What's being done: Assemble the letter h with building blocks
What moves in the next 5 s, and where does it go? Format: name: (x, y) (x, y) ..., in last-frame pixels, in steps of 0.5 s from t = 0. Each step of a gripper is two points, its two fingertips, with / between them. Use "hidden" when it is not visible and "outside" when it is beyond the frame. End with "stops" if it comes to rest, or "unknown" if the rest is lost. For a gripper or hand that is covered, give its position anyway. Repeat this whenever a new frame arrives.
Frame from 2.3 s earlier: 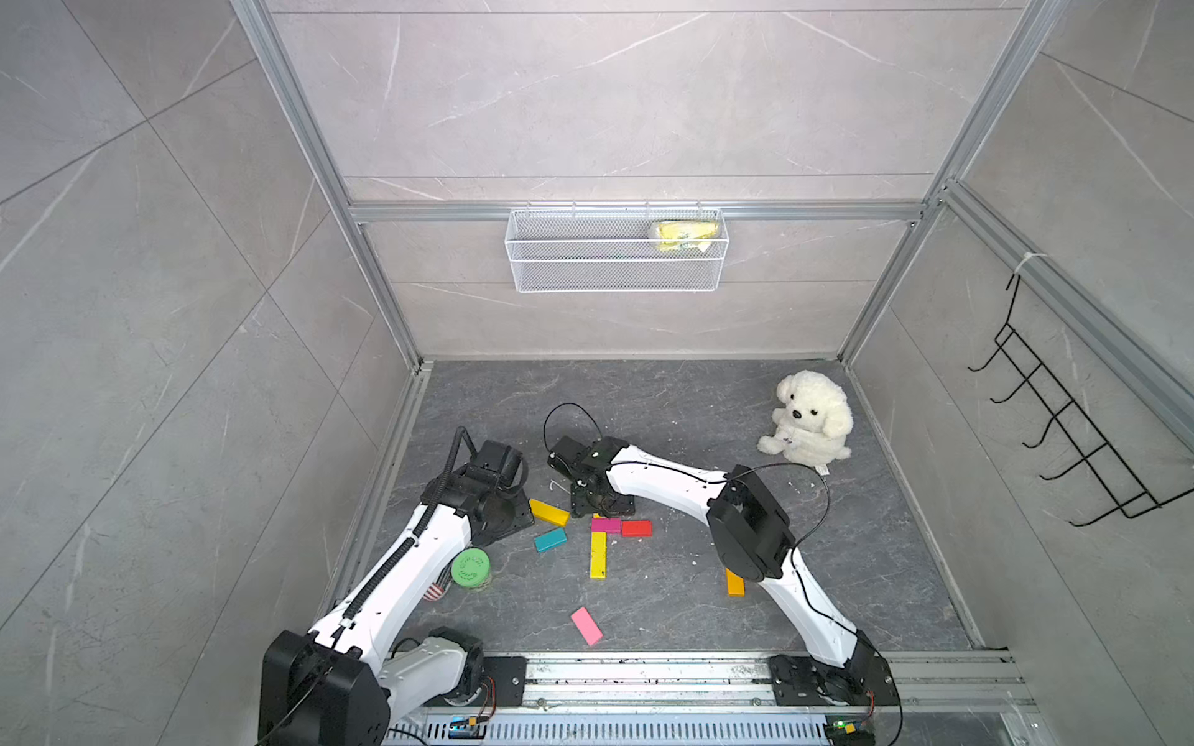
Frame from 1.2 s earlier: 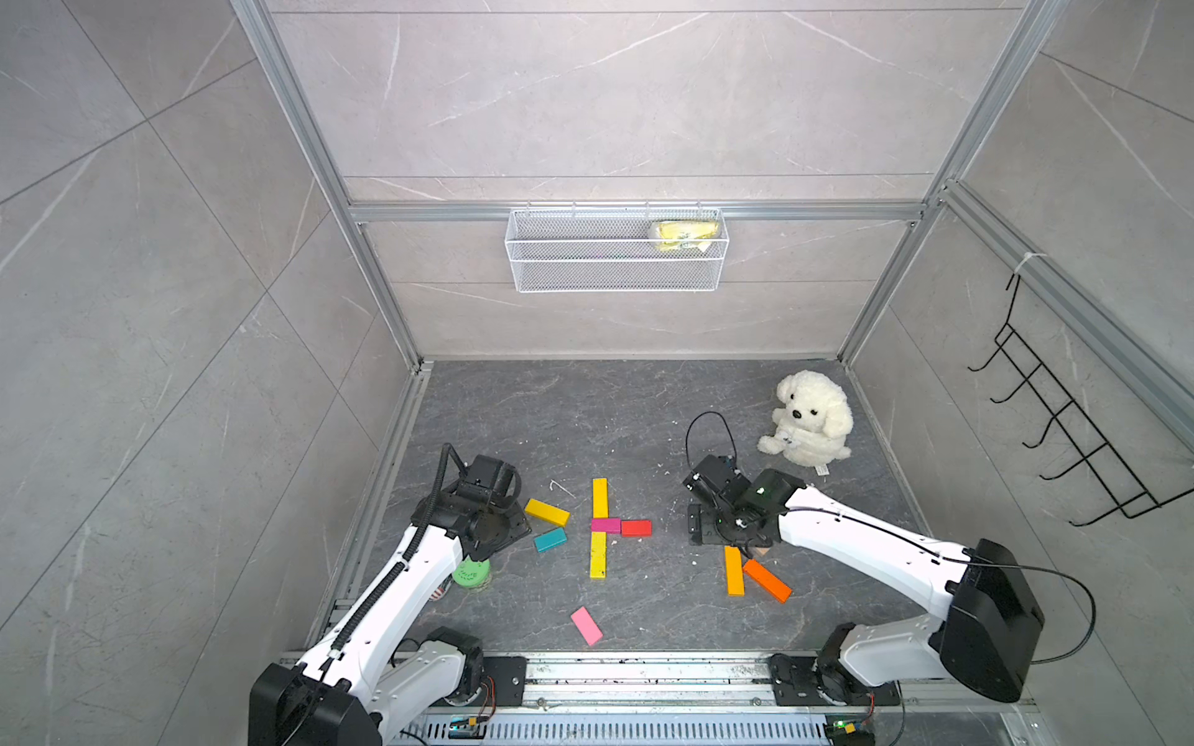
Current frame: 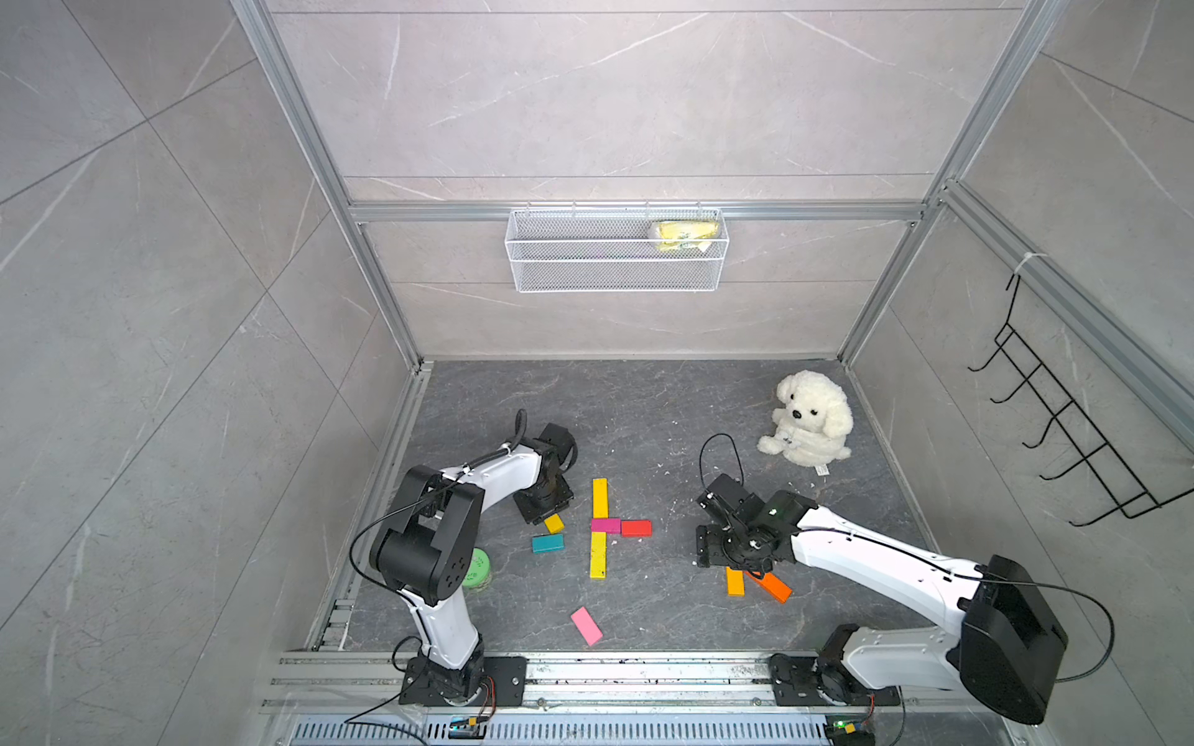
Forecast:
yellow block: (549, 517) (554, 481) (647, 558) stops
robot's left gripper: (542, 519)/(556, 511) (550, 480)/(564, 474) (642, 557)/(658, 559) (629, 553)/(665, 558) (491, 499)/(525, 480) (503, 514)/(536, 498) stops
robot's right gripper: (699, 555)/(740, 558) (712, 544)/(754, 549) (739, 529)/(783, 542) (722, 568)/(767, 579) (634, 573)/(676, 575) (629, 573)/(654, 573) (629, 570)/(648, 569) (635, 569)/(654, 568) (640, 572)/(656, 571) (638, 566)/(654, 566) (629, 567)/(661, 567)

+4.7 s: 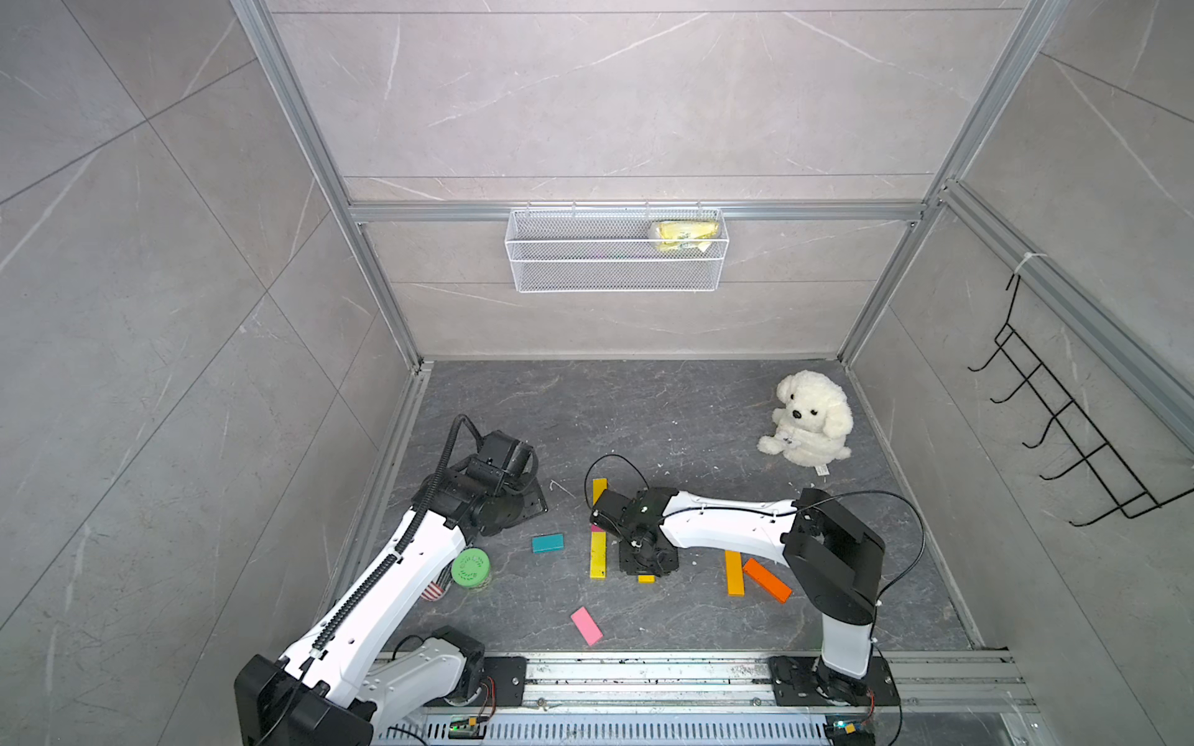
robot's left gripper: (509, 512)/(539, 499) (509, 512)/(539, 499) (506, 517)/(539, 503) (511, 571)/(545, 550) (521, 538)/(553, 519) (516, 535)/(549, 517) (518, 525)/(552, 507) (516, 521)/(552, 503) (507, 503)/(546, 485) (503, 504)/(542, 487) (502, 512)/(540, 495)
robot's right gripper: (637, 566)/(654, 566) (629, 567)/(661, 567) (623, 555)/(662, 553) (671, 550)/(714, 546) (719, 579)/(750, 584) (718, 580)/(743, 584) (713, 569)/(745, 576) (709, 559)/(749, 567) (705, 544)/(749, 553) (709, 551)/(746, 558) (720, 575)/(736, 578)

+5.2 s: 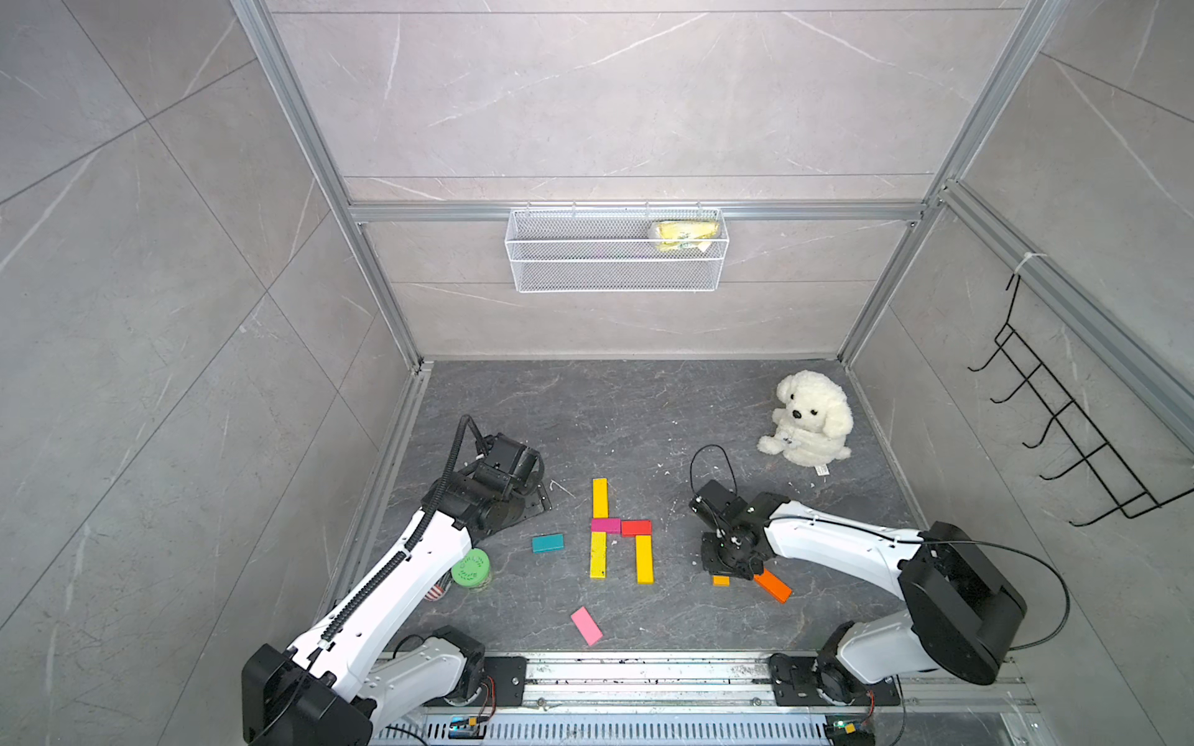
teal block: (547, 543) (547, 543) (547, 543) (547, 543) (547, 543) hidden (547, 543) hidden hidden (692, 556) (692, 556)
light orange block: (720, 561) (677, 513) (683, 511) (681, 508) (681, 507) (681, 507) (681, 507) (681, 507) hidden hidden hidden
robot's left gripper: (501, 512)/(539, 495) (501, 512)/(538, 495) (501, 515)/(538, 498) (501, 515)/(538, 498) (504, 535)/(548, 517) (527, 552)/(572, 542) (531, 550)/(570, 542) (534, 548)/(564, 541) (600, 504)/(632, 503) (673, 553)/(704, 559) (664, 540)/(709, 549)
robot's right gripper: (712, 566)/(726, 568) (669, 517)/(682, 517) (676, 517)/(689, 517) (674, 512)/(687, 512) (664, 510)/(700, 510) (679, 494)/(718, 500) (690, 511)/(727, 517) (702, 514)/(730, 520) (742, 516)/(773, 526) (770, 541)/(802, 554) (753, 549)/(792, 565)

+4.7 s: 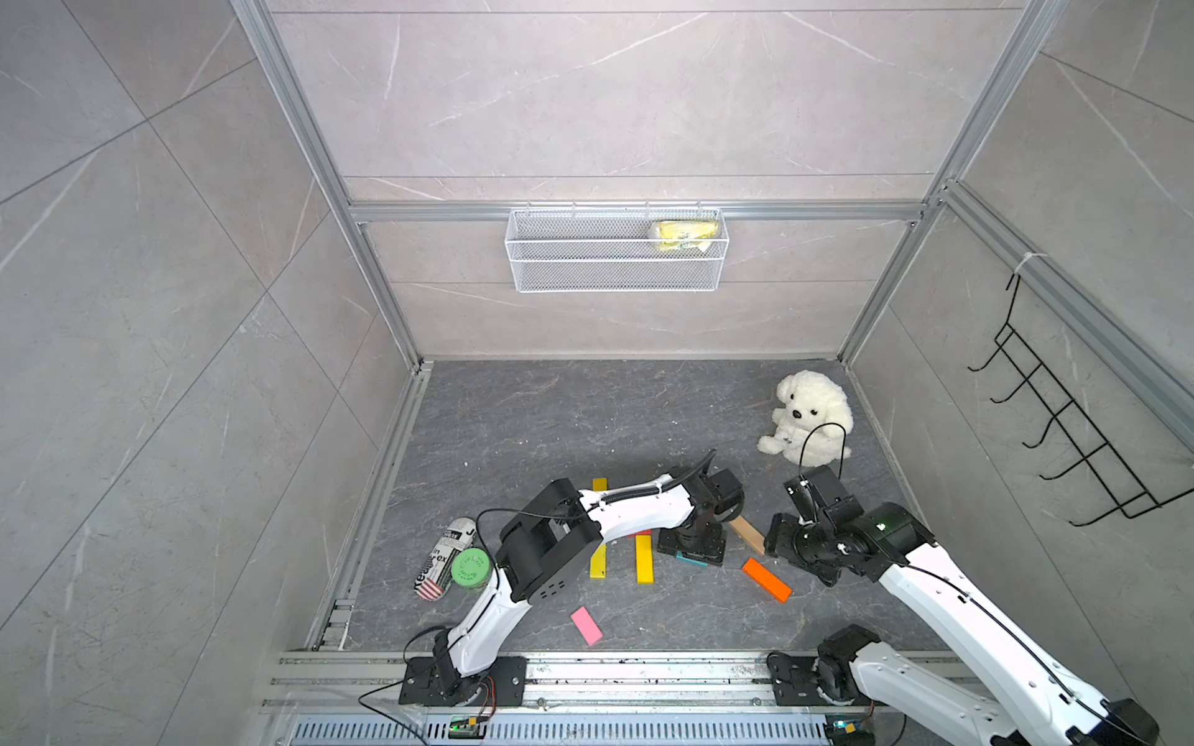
robot's left gripper: (677, 555)/(715, 563) (614, 499)/(663, 501) (524, 492)/(573, 475) (525, 492)/(572, 476) stops
robot's right gripper: (766, 543)/(799, 557) (734, 552)/(778, 568) (682, 562)/(724, 572) (671, 548)/(710, 558) (678, 556)/(707, 559) (681, 545)/(709, 545) (675, 540)/(703, 540) (675, 537)/(703, 538) (674, 537)/(704, 538) (674, 537)/(705, 537) (673, 530)/(716, 530)

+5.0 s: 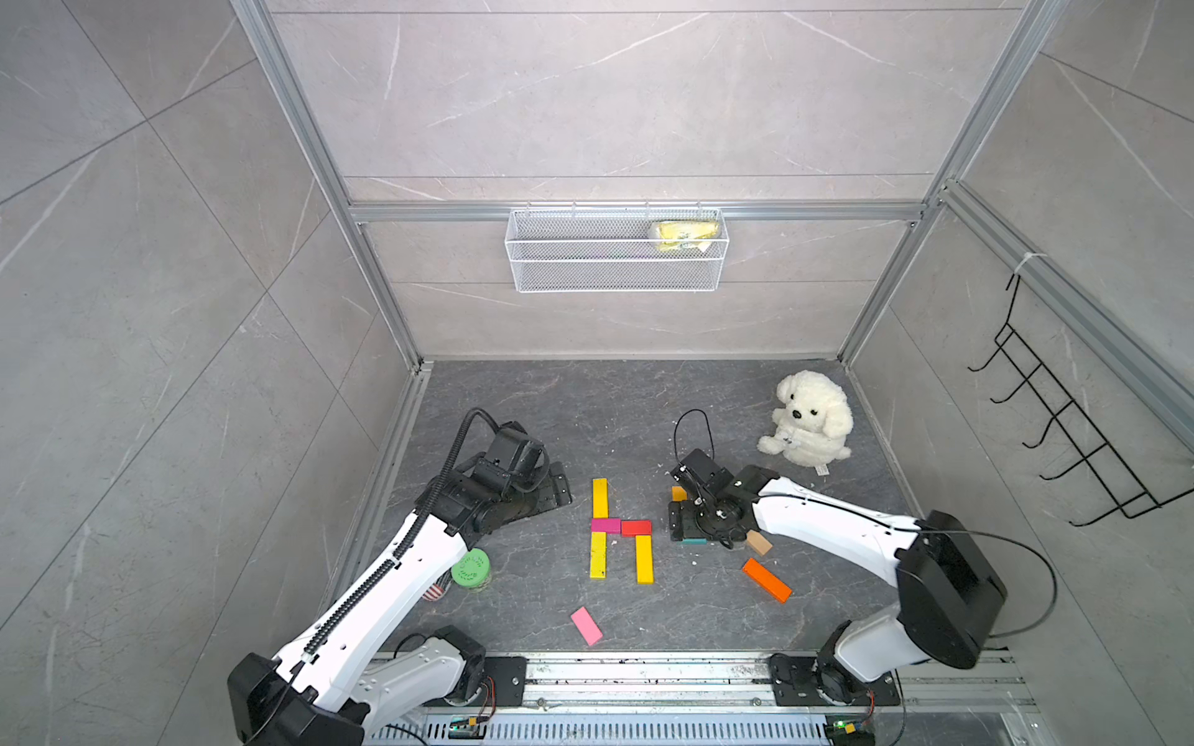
light pink block: (586, 627) (586, 627) hidden hidden hidden hidden (752, 535) (736, 532) stops
robot's left gripper: (523, 499)/(567, 484) (491, 520)/(535, 498) (465, 541)/(508, 511) (455, 546)/(498, 514) (469, 533)/(510, 506) (496, 522)/(535, 502) (506, 519)/(544, 501) (507, 519)/(545, 501) (511, 518)/(548, 500) stops
robot's right gripper: (673, 529)/(716, 529) (603, 622)/(640, 603) (575, 640)/(601, 621) (588, 639)/(601, 630) (685, 540)/(699, 540) (723, 549)/(737, 551) (740, 538)/(753, 542) (718, 534)/(745, 538) (745, 539)/(777, 545) (726, 518)/(766, 538) (727, 519)/(759, 542)

